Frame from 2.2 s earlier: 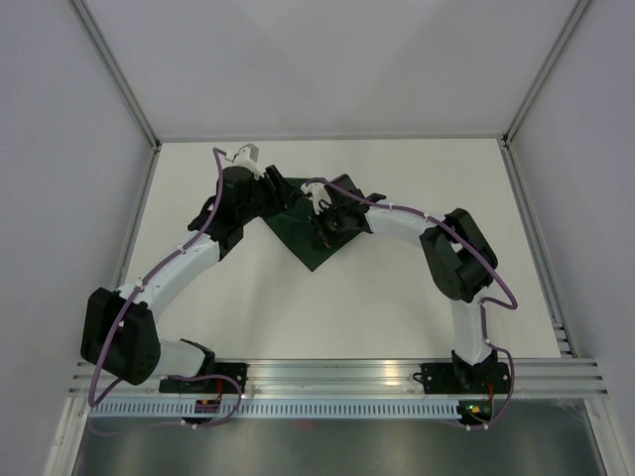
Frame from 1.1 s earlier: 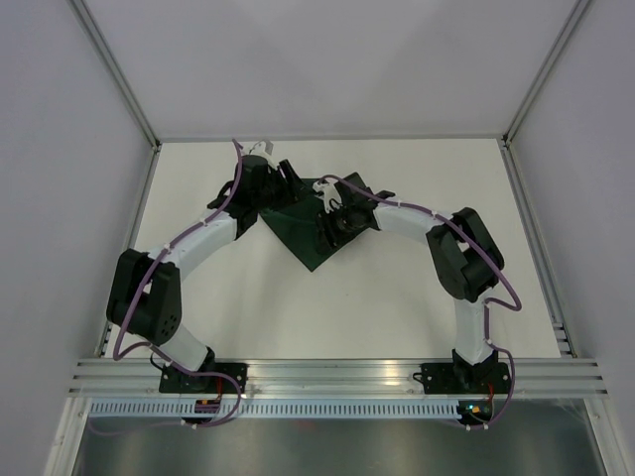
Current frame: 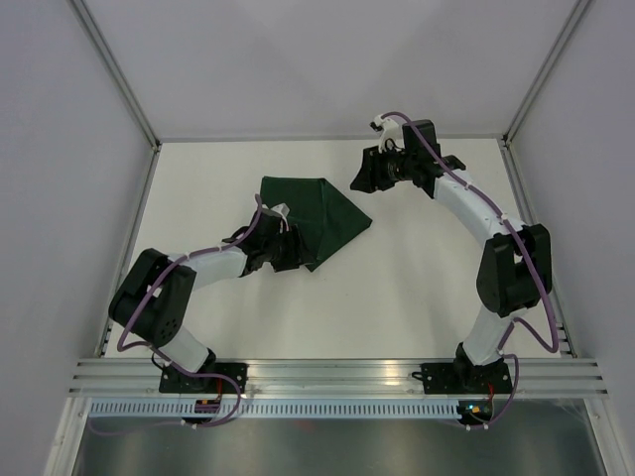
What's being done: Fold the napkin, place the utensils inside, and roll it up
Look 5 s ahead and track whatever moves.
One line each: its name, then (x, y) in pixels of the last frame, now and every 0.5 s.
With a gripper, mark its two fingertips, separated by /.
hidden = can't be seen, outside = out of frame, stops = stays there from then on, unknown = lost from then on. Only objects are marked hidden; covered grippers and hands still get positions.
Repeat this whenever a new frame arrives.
dark green napkin: (312, 219) (312, 219) (312, 219) (313, 220) (314, 220) (314, 220) (314, 220) (314, 220) (314, 220) (320, 224) (322, 227)
robot's left gripper: (300, 264)/(314, 260) (306, 259)/(320, 255) (313, 258)/(326, 254) (319, 256)/(329, 253) (326, 252)/(328, 251) (327, 251)/(327, 251) (323, 256)/(323, 256) (323, 256)/(323, 256) (322, 255)/(322, 255) (320, 251)/(321, 251) (313, 239)/(318, 237)
robot's right gripper: (351, 186)/(361, 182) (353, 186)/(363, 183) (355, 187)/(364, 185) (357, 187)/(365, 184) (359, 186)/(366, 184) (359, 188)/(366, 187) (358, 202)/(365, 200) (362, 212)/(370, 209) (362, 220)/(369, 216) (367, 237)/(374, 233) (364, 253)/(370, 248)

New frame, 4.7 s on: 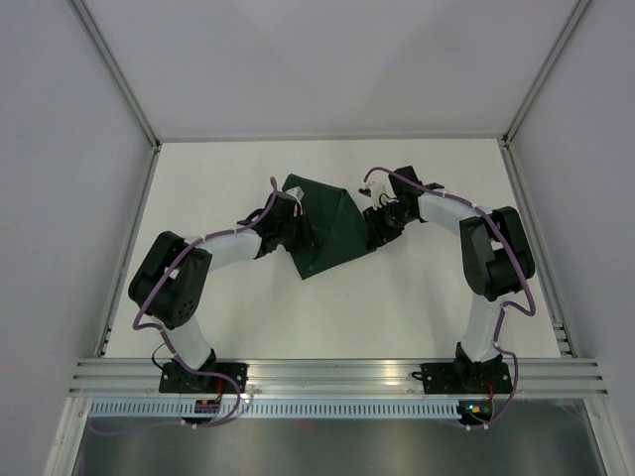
robot's left gripper: (318, 247)/(320, 246) (298, 229)/(305, 226) (267, 223)/(269, 222) (268, 223)/(268, 223) (275, 215)/(275, 215) (286, 210)/(286, 210) (290, 207)/(292, 206) (261, 184)/(271, 179) (249, 182)/(262, 176) (245, 184)/(259, 178) (245, 188)/(259, 182)
robot's right gripper: (368, 247)/(374, 243) (366, 250)/(373, 245) (365, 223)/(373, 218) (370, 226)/(376, 222) (375, 239)/(381, 235) (370, 251)/(375, 247) (373, 251)/(379, 246) (375, 232)/(383, 223) (337, 257)/(342, 238) (331, 273)/(334, 251) (330, 273)/(334, 250)

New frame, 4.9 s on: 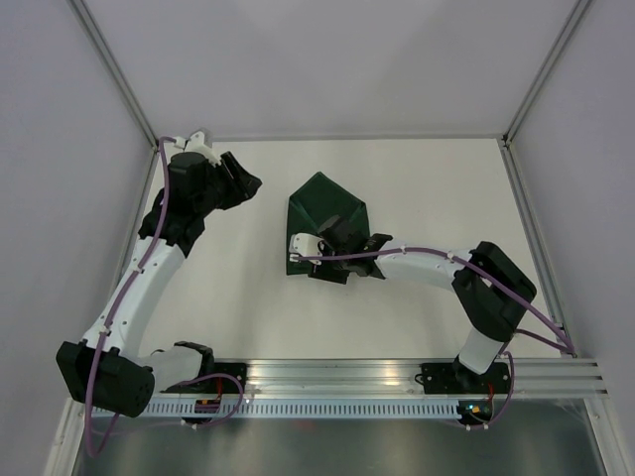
robot's left gripper: (245, 187)/(259, 181) (248, 191)/(262, 185) (253, 197)/(267, 192) (268, 204)/(282, 200) (272, 204)/(286, 202) (275, 198)/(289, 199) (276, 197)/(290, 198) (276, 197)/(291, 198) (276, 197)/(291, 198) (277, 201)/(291, 202) (277, 203)/(289, 207)
robot's right gripper: (330, 272)/(333, 250) (332, 274)/(335, 253) (333, 272)/(335, 256) (334, 272)/(335, 259) (333, 270)/(334, 258) (333, 270)/(335, 254) (332, 272)/(334, 255) (332, 272)/(334, 252) (331, 270)/(332, 255) (331, 267)/(332, 263) (332, 267)/(332, 263)

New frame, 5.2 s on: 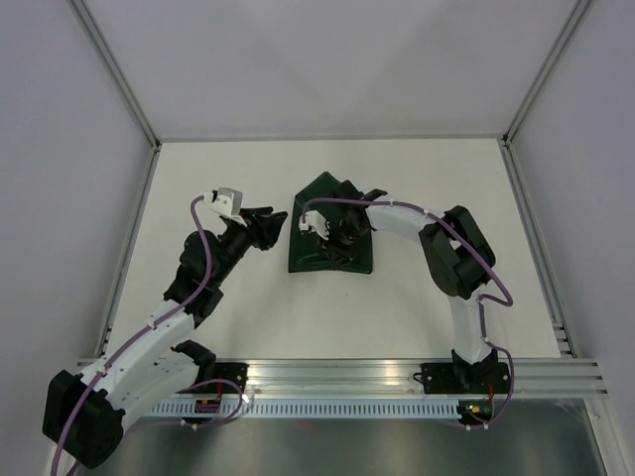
dark green napkin: (330, 226) (337, 229) (352, 232) (360, 234) (363, 235) (364, 235) (364, 235) (365, 235) stops
robot's left gripper: (273, 206)/(285, 211) (285, 210)/(300, 222) (334, 228)/(344, 245) (345, 244)/(351, 263) (348, 257)/(351, 276) (353, 260)/(353, 280) (355, 263)/(354, 280) (354, 272)/(354, 275) (358, 273)/(358, 273) (361, 273)/(361, 273) (365, 277)/(365, 277)
robot's right gripper: (334, 267)/(334, 264) (340, 270)/(340, 268) (351, 272)/(352, 271) (355, 274)/(356, 272) (358, 274)/(359, 273) (359, 274)/(359, 273) (359, 274)/(359, 273) (360, 274)/(360, 273) (362, 272)/(363, 270) (365, 256)/(370, 246) (387, 227)/(398, 219)

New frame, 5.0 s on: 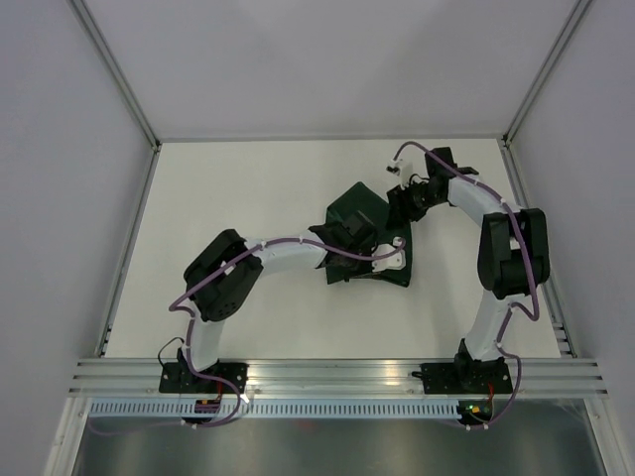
robot's left gripper: (365, 277)/(365, 277) (368, 276)/(368, 276) (368, 280)/(368, 280) (365, 285)/(365, 285) (365, 286)/(365, 286) (362, 280)/(364, 282) (356, 255)/(359, 257) (330, 204)/(334, 207) (319, 199)/(326, 203) (365, 241)/(369, 253) (371, 265)/(372, 279)
robot's right gripper: (388, 227)/(398, 219) (422, 223)/(434, 216) (404, 268)/(411, 250) (378, 288)/(380, 266) (373, 294)/(373, 275) (369, 283)/(369, 280) (369, 283)/(369, 283) (370, 281)/(370, 281) (373, 279)/(373, 279) stops

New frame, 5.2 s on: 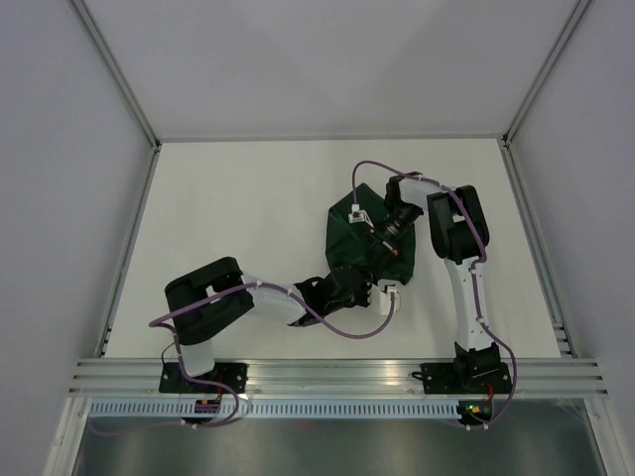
robot's left gripper: (370, 268)/(371, 283) (364, 264)/(365, 282) (361, 261)/(363, 281) (361, 258)/(362, 278) (360, 258)/(361, 274) (363, 262)/(363, 273) (363, 264)/(364, 271) (364, 268)/(364, 270) (366, 272)/(366, 274) (367, 277)/(367, 279) (364, 277)/(364, 279)
robot's right gripper: (372, 275)/(372, 275) (370, 274)/(370, 274) (367, 270)/(367, 270) (367, 271)/(367, 271) (367, 271)/(367, 271) (366, 268)/(366, 268) (367, 271)/(367, 271) (367, 271)/(367, 271) (368, 269)/(369, 266) (376, 238)/(382, 233) (413, 220)/(422, 214)

